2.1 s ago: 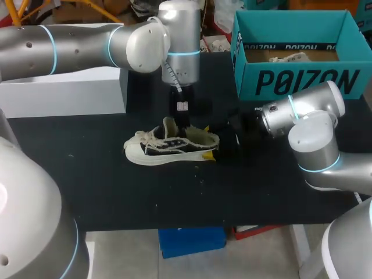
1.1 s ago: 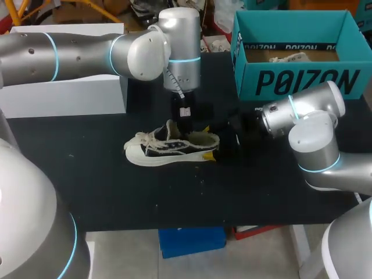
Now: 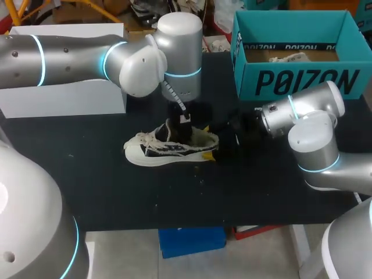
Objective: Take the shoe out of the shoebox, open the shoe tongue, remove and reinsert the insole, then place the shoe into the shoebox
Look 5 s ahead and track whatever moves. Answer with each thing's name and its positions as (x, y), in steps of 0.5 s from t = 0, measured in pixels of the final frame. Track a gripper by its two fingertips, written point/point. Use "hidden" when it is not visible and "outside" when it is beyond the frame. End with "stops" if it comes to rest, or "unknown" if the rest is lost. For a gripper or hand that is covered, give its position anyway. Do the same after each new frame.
blue and white insole: hidden hidden hidden hidden (176, 146) (176, 145) (177, 144) (180, 144) (185, 144) stops
robot's left gripper: (183, 149)/(185, 155) (180, 148)/(183, 155) (180, 147)/(182, 155) (179, 141)/(182, 150) (179, 142)/(181, 150) (180, 145)/(181, 147) (183, 143)/(183, 145) (190, 142)/(190, 144) (196, 141)/(197, 145) (203, 135)/(204, 148) (210, 135)/(211, 146)

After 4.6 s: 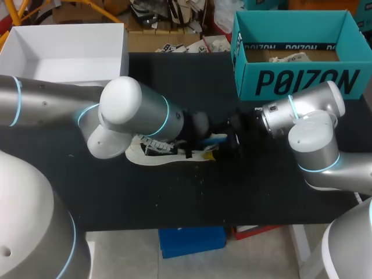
blue and white insole: (187, 144) (187, 143) (187, 143) (188, 142) (186, 110) (185, 78) (183, 76) (185, 67) (189, 60) (193, 54) (198, 48)
robot's left gripper: (205, 135)/(206, 148) (212, 134)/(212, 146) (213, 139)/(213, 142) (214, 139)/(214, 142) (221, 104)/(221, 107) (209, 65)/(208, 67) (205, 63)/(204, 64) (210, 37)/(209, 38) (203, 24)/(202, 25) (201, 17)/(200, 18) (210, 3)/(209, 4)

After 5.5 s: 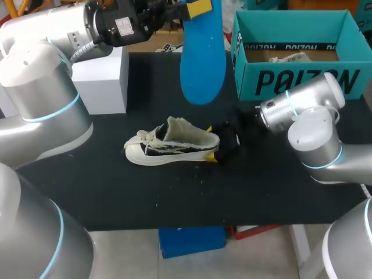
robot's right gripper: (204, 158)/(203, 139) (210, 153)/(209, 133) (210, 150)/(213, 128) (210, 150)/(211, 127) (207, 150)/(207, 126) (202, 148)/(202, 125) (204, 149)/(200, 127) (204, 150)/(201, 128) (204, 153)/(202, 131) (206, 156)/(205, 135) (214, 156)/(215, 135)

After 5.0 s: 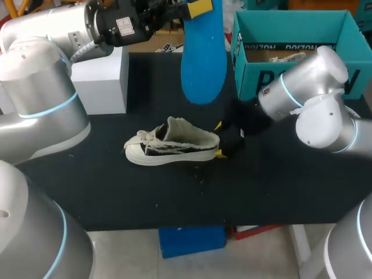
black and white canvas sneaker: (173, 145) (173, 145) (173, 145) (173, 145) (173, 145) (174, 139) (184, 117) (187, 113) (190, 116) (193, 125) (195, 131)
robot's right gripper: (214, 156)/(215, 135) (209, 140)/(211, 119) (194, 138)/(194, 117) (186, 140)/(185, 119) (182, 137)/(181, 128) (181, 133)/(181, 132) (192, 110)/(192, 109) (201, 101)/(201, 100) (200, 111)/(201, 111) (202, 124)/(203, 124) (203, 135)/(204, 135)

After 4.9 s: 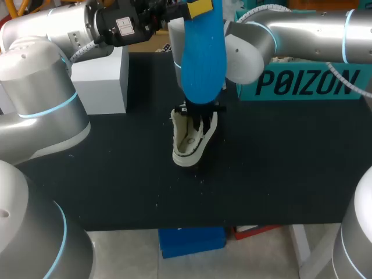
blue and white insole: (203, 42) (203, 42) (203, 42) (203, 42) (203, 42) (203, 42) (205, 42) (197, 55) (194, 58) (171, 96) (166, 116)
robot's left gripper: (211, 1)/(211, 2) (211, 1)/(211, 2) (211, 1)/(211, 2) (211, 1)/(211, 2) (211, 1)/(211, 2) (211, 1)/(211, 2) (212, 2)/(211, 3) (205, 42)/(205, 45) (201, 44)/(201, 49) (177, 98)/(177, 102) (163, 134)/(163, 138)
robot's right gripper: (202, 133)/(203, 133) (197, 133)/(209, 135) (197, 107)/(224, 115) (208, 106)/(232, 118) (215, 96)/(233, 113) (219, 92)/(230, 110) (226, 90)/(231, 109) (228, 93)/(230, 111) stops

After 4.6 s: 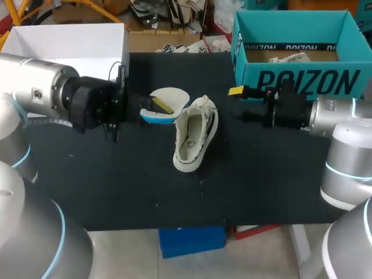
blue and white insole: (166, 106) (167, 119) (167, 131) (172, 138) (181, 135) (192, 125) (195, 121) stops
robot's left gripper: (171, 110)/(171, 114) (163, 135)/(163, 138) (170, 145)/(169, 148) (175, 165)/(175, 167) (185, 163)/(185, 164) (198, 149)/(198, 150) (201, 145)/(201, 146) stops
robot's right gripper: (229, 93)/(230, 111) (228, 93)/(230, 111) (229, 93)/(230, 111) (228, 93)/(230, 111) (229, 93)/(230, 111) (229, 93)/(230, 111) (223, 95)/(223, 112) (207, 101)/(207, 118) (201, 107)/(202, 118) (197, 111)/(198, 114) (197, 112)/(197, 113)

